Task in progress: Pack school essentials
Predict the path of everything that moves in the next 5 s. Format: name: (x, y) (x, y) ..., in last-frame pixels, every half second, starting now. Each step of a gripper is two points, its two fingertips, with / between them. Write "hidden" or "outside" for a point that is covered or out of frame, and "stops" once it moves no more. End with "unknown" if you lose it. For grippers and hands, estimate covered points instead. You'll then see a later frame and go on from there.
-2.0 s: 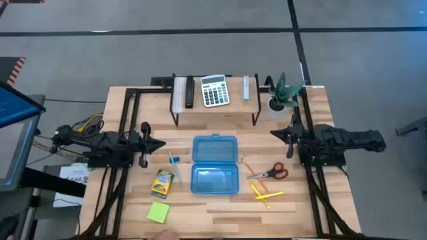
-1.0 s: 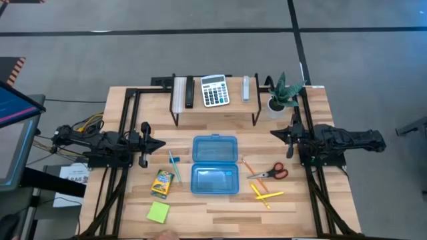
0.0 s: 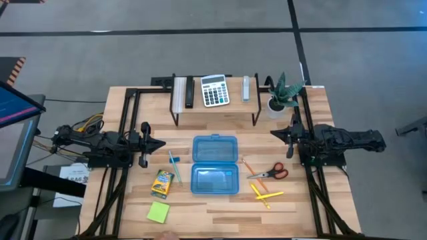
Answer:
robot's right gripper: (271, 133)/(271, 132) (271, 133)/(271, 132) (271, 133)/(271, 132) (271, 133)/(271, 132) (271, 133)/(271, 132) (271, 133)/(271, 132) (272, 129)/(272, 128) (272, 127)/(273, 126) (266, 134)/(266, 130) (266, 140)/(266, 136) (264, 144)/(265, 140)

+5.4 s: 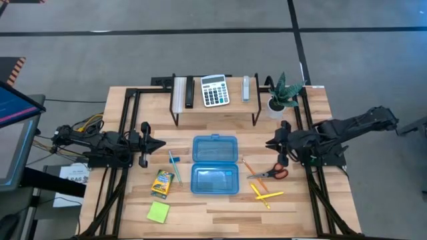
robot's right gripper: (266, 147)/(266, 143) (265, 148)/(266, 144) (265, 149)/(266, 145) (266, 153)/(267, 150) (268, 162)/(268, 159) (267, 170)/(267, 166) (267, 171)/(266, 167) (266, 179)/(266, 175) (269, 183)/(268, 179) (271, 186)/(270, 182) (276, 192)/(275, 189)

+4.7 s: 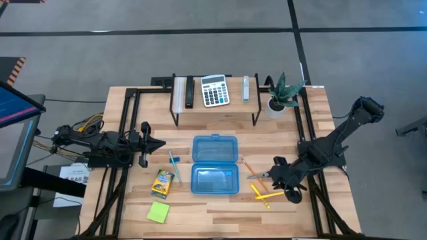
yellow pen: (270, 195) (270, 195) (270, 195) (270, 195) (270, 195) (269, 191) (263, 185) (250, 182) (236, 179) (225, 182) (220, 188)
robot's right gripper: (274, 190)/(273, 186) (274, 193)/(272, 189) (272, 198)/(270, 189) (274, 201)/(271, 190) (273, 199)/(272, 192) (273, 192)/(273, 191) (265, 186)/(265, 185) (235, 174)/(235, 172) (229, 175)/(228, 173) (224, 180)/(224, 177) (226, 182)/(225, 173)

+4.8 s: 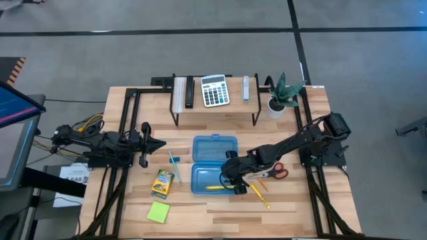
robot's right gripper: (225, 182)/(223, 174) (232, 181)/(231, 172) (253, 178)/(253, 170) (256, 177)/(256, 170) (257, 179)/(257, 171) (257, 181)/(256, 174) (256, 181)/(256, 173) (259, 186)/(258, 175) (256, 184)/(255, 173) stops

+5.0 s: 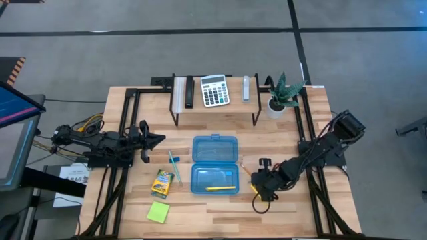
red and black scissors: (271, 175) (271, 177) (271, 177) (271, 177) (271, 177) (270, 176) (269, 175) (262, 175) (246, 176) (230, 177) (223, 178)
robot's right gripper: (256, 181)/(256, 175) (256, 178)/(256, 176) (257, 178)/(257, 176) (257, 177)/(257, 176) (256, 175)/(256, 175) (256, 175)/(256, 175) (257, 173)/(257, 173) (248, 173)/(248, 173) (216, 180)/(216, 180) (208, 183)/(208, 183) (205, 180)/(205, 176)

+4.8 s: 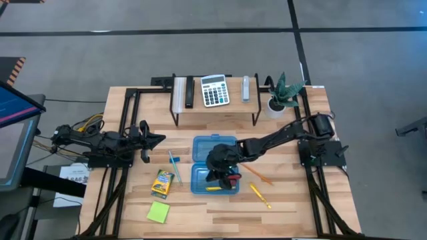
robot's right gripper: (207, 182)/(206, 179) (205, 178)/(204, 173) (222, 176)/(221, 172) (234, 170)/(233, 166) (233, 170)/(232, 166) (233, 170)/(232, 166) (233, 170)/(233, 166) (233, 170)/(232, 165) stops

